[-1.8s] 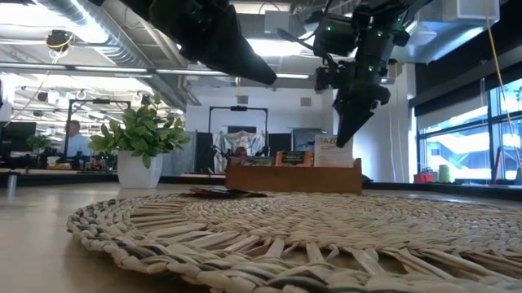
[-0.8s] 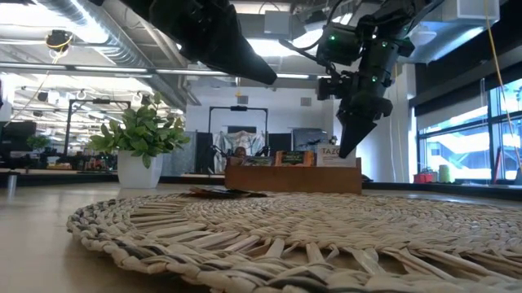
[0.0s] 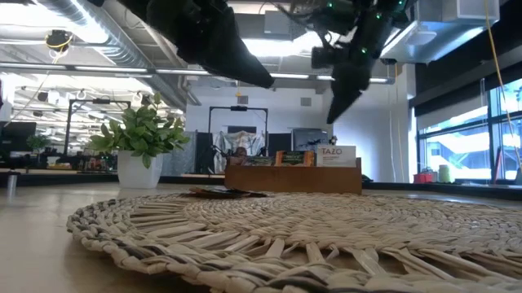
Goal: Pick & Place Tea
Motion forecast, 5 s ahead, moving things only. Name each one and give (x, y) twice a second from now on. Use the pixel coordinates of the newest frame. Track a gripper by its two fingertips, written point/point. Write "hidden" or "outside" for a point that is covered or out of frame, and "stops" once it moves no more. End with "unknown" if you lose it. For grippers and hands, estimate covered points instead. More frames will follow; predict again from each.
dark purple tea packet: (237, 193) (237, 193) (237, 193) (239, 193) (243, 193) (247, 194) (247, 192) (248, 190) (250, 190) stops
orange tea packet: (221, 194) (221, 194) (221, 193) (220, 192) (222, 191) (226, 189) (228, 189) (231, 190) stops
round woven placemat: (314, 238) (314, 238) (314, 238) (314, 238) (312, 239) (310, 240) (310, 241) (310, 242) (293, 243) (274, 244) (271, 244)
robot's left gripper: (273, 83)/(273, 83) (223, 139)/(223, 139) (229, 176)/(229, 176) (226, 182)/(226, 182) (226, 197)/(226, 197) (228, 199)/(228, 199) (231, 199)/(231, 199) (234, 198)/(235, 198) (236, 197)/(236, 196) (241, 199)/(241, 199) (241, 199)/(241, 199)
robot's right gripper: (329, 125)/(330, 125) (294, 98)/(290, 106) (300, 106)/(293, 113) (304, 119)/(295, 121) (309, 162)/(299, 162) (290, 159)/(293, 174) (294, 166)/(301, 182) (286, 158)/(307, 193) (282, 154)/(307, 193) (262, 163)/(289, 202) (272, 178)/(285, 196)

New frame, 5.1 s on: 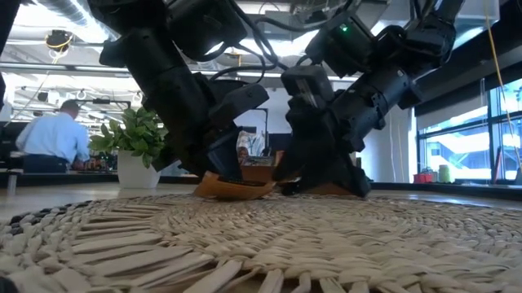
dark purple tea packet: (254, 189) (256, 190) (283, 157) (304, 131) (300, 129) (296, 124) (290, 119) (290, 116) (295, 112) (288, 109) (276, 63)
orange tea packet: (234, 188) (234, 193) (238, 197) (241, 200) stops
robot's left gripper: (241, 199)/(241, 199) (241, 196)/(241, 196) (246, 150)/(246, 150) (264, 96)/(265, 95) (273, 106)/(275, 104) (272, 106)/(277, 102) (274, 108)/(278, 103) (275, 107)/(275, 107) (278, 106)/(278, 106) (280, 105)/(280, 105) (259, 50)/(259, 50)
robot's right gripper: (274, 180)/(284, 194) (281, 187)/(282, 188) (292, 143)/(292, 143) (319, 121)/(318, 121) (315, 117)/(315, 117) (310, 112)/(310, 112) (304, 107)/(303, 107) (300, 107)/(299, 108) (314, 97)/(310, 98) (324, 86)/(313, 94) (329, 47)/(318, 62)

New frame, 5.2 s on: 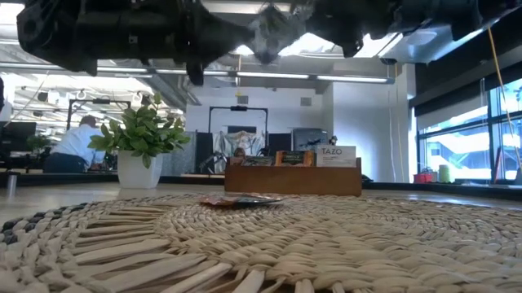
dark purple tea packet: (273, 33) (271, 19) (268, 4) (266, 5) (264, 8) (268, 76) (254, 133) (254, 147) (254, 161) (256, 167) (257, 167)
robot's left gripper: (255, 37)/(255, 37) outside outside outside outside (227, 40)/(225, 27) (224, 54)/(219, 40) stops
robot's right gripper: (315, 9)/(305, 29) outside outside outside outside (282, 62)/(282, 62) (264, 125)/(265, 125) (264, 141)/(264, 141) (265, 157)/(265, 157) (267, 161)/(267, 161) (266, 161)/(267, 161)

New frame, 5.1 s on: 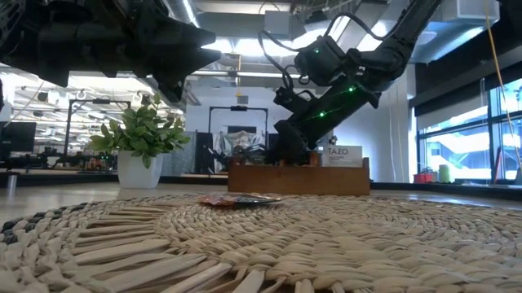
robot's left gripper: (221, 53)/(216, 39) (221, 54)/(216, 40) (228, 70)/(220, 53) (242, 146)/(239, 138) (225, 199)/(222, 196) (226, 206)/(229, 199) (225, 207)/(231, 199) (227, 188)/(224, 183) (225, 179)/(219, 174) (225, 181)/(218, 177) (211, 201)/(205, 196)
robot's right gripper: (266, 161)/(268, 161) (264, 138)/(270, 137) (271, 100)/(265, 110) (295, 97)/(281, 106) (304, 161)/(289, 162) (281, 188)/(277, 184) (300, 182)/(303, 199) (298, 172)/(298, 190) (266, 136)/(261, 148) (264, 177)/(261, 182) (267, 192)/(265, 194)

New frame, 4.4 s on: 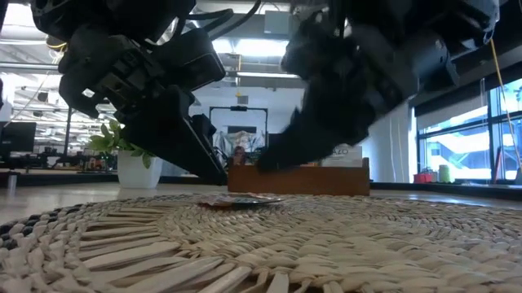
orange tea packet: (240, 201) (238, 202) (235, 201) (245, 199) (248, 199) (254, 197) (269, 186) (279, 180) (281, 181) (284, 149) (303, 110)
round woven placemat: (270, 245) (270, 245) (270, 245) (270, 245) (270, 245) (270, 245) (275, 245) (280, 245) stops
robot's left gripper: (225, 181)/(218, 178) (214, 197)/(208, 193) (214, 198)/(209, 191) (218, 190)/(214, 180) (231, 183)/(226, 177) (224, 194)/(220, 189) (226, 203)/(225, 198) (237, 209)/(238, 203) (237, 210)/(237, 204) (246, 153)/(242, 140) (249, 137)/(242, 127)
robot's right gripper: (261, 160)/(259, 166) (267, 188)/(264, 192) (264, 194)/(266, 191) (258, 189)/(262, 186) (268, 149)/(267, 155) (286, 171)/(288, 180) (291, 162)/(298, 188) (284, 169)/(296, 193) (290, 179)/(293, 187) (294, 136)/(294, 137) (314, 97)/(314, 97)

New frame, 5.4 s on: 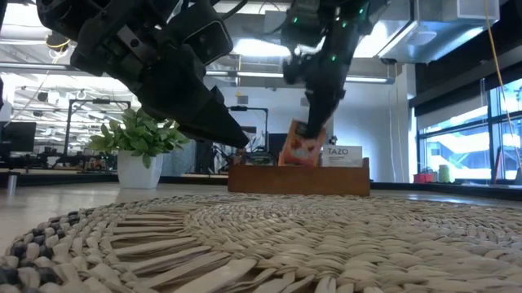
orange tea packet: (302, 146) (303, 162) (300, 167) stops
robot's left gripper: (247, 141)/(240, 132) (246, 143)/(239, 134) (245, 144)/(238, 135) (246, 150)/(241, 143) (244, 152)/(239, 146) (237, 160)/(232, 154) (157, 49)/(142, 33) (152, 25)/(140, 11) (162, 52)/(153, 41) stops
robot's right gripper: (310, 135)/(310, 135) (308, 158)/(308, 158) (306, 163)/(306, 163) (303, 162)/(303, 162) (291, 146)/(291, 146) (292, 124)/(292, 125) (348, 54)/(346, 58) (420, 55)/(414, 61) (430, 74)/(424, 79) (410, 109)/(405, 113) (371, 152)/(369, 154)

